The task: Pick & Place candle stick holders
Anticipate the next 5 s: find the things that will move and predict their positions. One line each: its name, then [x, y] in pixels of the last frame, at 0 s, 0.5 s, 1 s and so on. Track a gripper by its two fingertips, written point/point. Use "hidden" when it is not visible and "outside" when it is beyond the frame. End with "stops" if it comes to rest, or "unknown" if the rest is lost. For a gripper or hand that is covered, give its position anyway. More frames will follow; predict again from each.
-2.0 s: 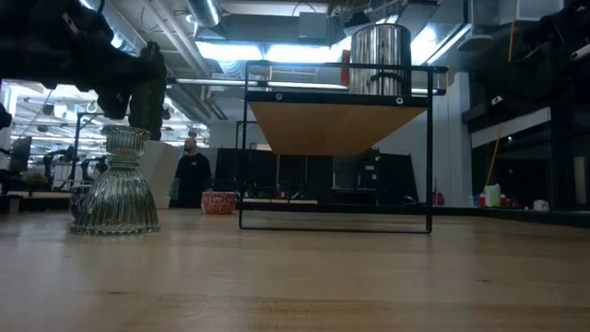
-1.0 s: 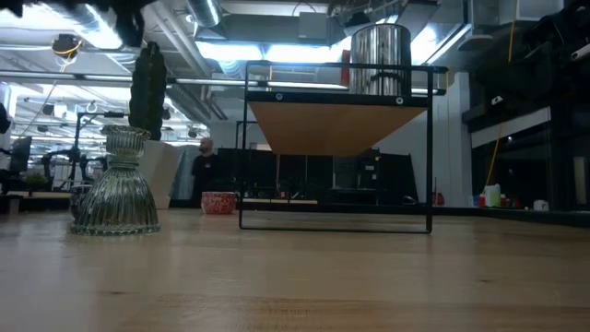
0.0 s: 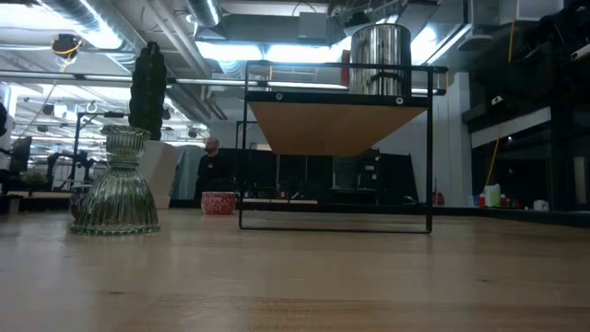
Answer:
robot's left gripper: outside outside outside outside [222, 32]/[222, 32] [223, 63]/[224, 62] [214, 105]/[215, 104] [213, 120]/[210, 117] [205, 140]/[195, 140] [206, 139]/[198, 148] [207, 138]/[199, 148]

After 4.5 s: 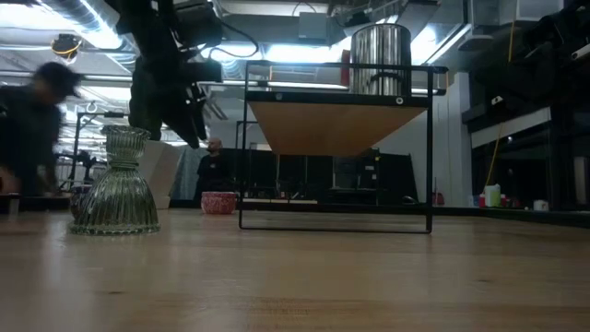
robot's left gripper: [206, 139]/[198, 148] [207, 138]/[199, 148] [212, 135]/[211, 143] [218, 133]/[220, 138] [217, 153]/[217, 154] [220, 173]/[217, 176] [224, 184]/[220, 187] [221, 200]/[219, 203] [221, 201]/[220, 205] [221, 201]/[220, 205] [224, 199]/[226, 202]

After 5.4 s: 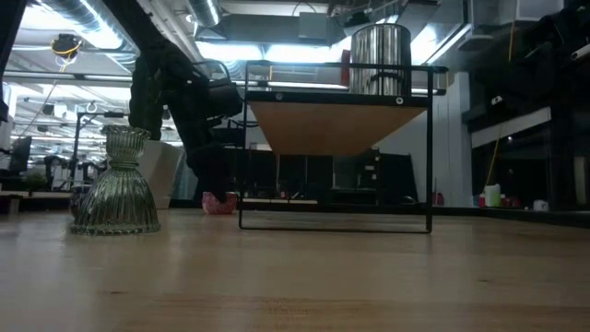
red patterned candle holder: [219, 203] [219, 203] [217, 202] [212, 196] [210, 178] [208, 158] [223, 120] [244, 87] [265, 79] [282, 85] hidden
robot's left gripper: [224, 199]/[226, 202] [224, 199]/[226, 202] [222, 200]/[224, 202] [216, 193]/[218, 194] [212, 176]/[215, 175] [213, 158]/[214, 153] [227, 122]/[230, 114] [246, 89]/[249, 78] [268, 80]/[272, 69] [285, 86]/[288, 74] [303, 106]/[306, 95]

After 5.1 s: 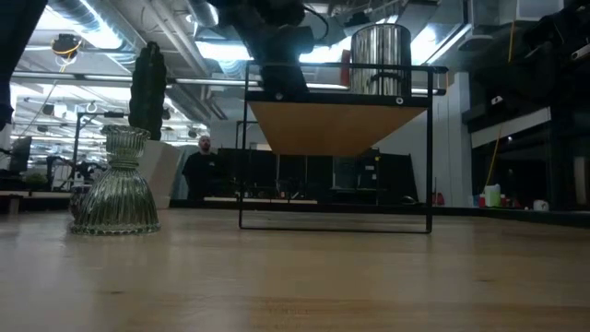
robot's left gripper: [305, 110]/[309, 99] [313, 120]/[317, 110] [312, 121]/[317, 110] [311, 121]/[317, 110] [309, 123]/[317, 110] [292, 112]/[297, 100] [285, 114]/[283, 108] [283, 120]/[280, 118] [290, 116]/[289, 114] [294, 112]/[294, 112] [302, 109]/[302, 108]

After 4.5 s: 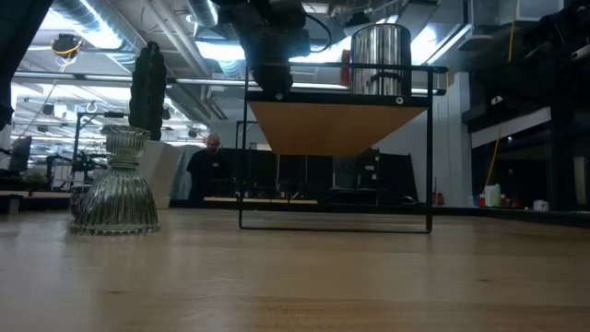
robot's left gripper: [294, 112]/[294, 112] [302, 109]/[302, 108] [303, 107]/[303, 107] [294, 114]/[294, 114] [297, 116]/[297, 116] [305, 110]/[305, 110] [290, 100]/[290, 100] [272, 82]/[272, 82] [249, 95]/[249, 95] [193, 106]/[193, 106] [160, 124]/[157, 122]

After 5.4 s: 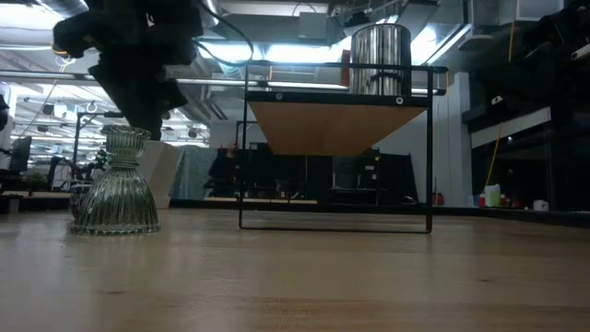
robot's left gripper: [152, 132]/[137, 124] [150, 146]/[118, 131] [149, 150]/[106, 134] [133, 162]/[85, 154] [134, 149]/[96, 136] [114, 164]/[61, 153] [130, 168]/[83, 156] [130, 183]/[86, 175] [136, 189]/[94, 181] [132, 198]/[88, 192] [123, 203]/[77, 201]

